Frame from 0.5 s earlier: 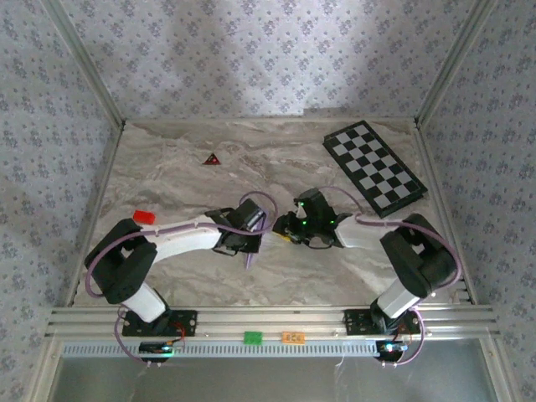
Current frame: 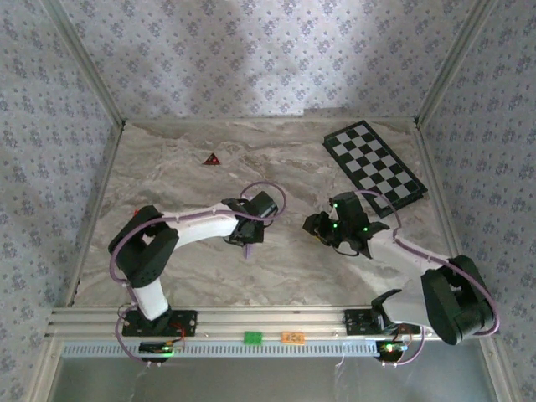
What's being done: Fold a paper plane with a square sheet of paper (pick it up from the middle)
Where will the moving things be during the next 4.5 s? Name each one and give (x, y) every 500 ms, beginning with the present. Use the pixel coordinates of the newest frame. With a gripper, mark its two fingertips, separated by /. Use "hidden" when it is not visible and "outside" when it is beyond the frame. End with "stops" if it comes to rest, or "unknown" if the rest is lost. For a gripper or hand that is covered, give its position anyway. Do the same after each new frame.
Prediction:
robot's left gripper: (247, 235)/(249, 235) (245, 236)/(249, 237) (243, 237)/(250, 237) (241, 237)/(253, 237) (240, 237)/(254, 236) (219, 215)/(247, 213) (134, 213)/(165, 202) (145, 202)/(174, 197) (145, 198)/(174, 193) (145, 197)/(174, 192)
robot's right gripper: (304, 227)/(310, 232) (305, 229)/(312, 234) (305, 229)/(311, 234) (304, 229)/(311, 234) (307, 231)/(314, 237) (333, 211)/(355, 220) (365, 210)/(393, 214) (356, 194)/(383, 194) (358, 190)/(387, 192) (359, 189)/(388, 190)

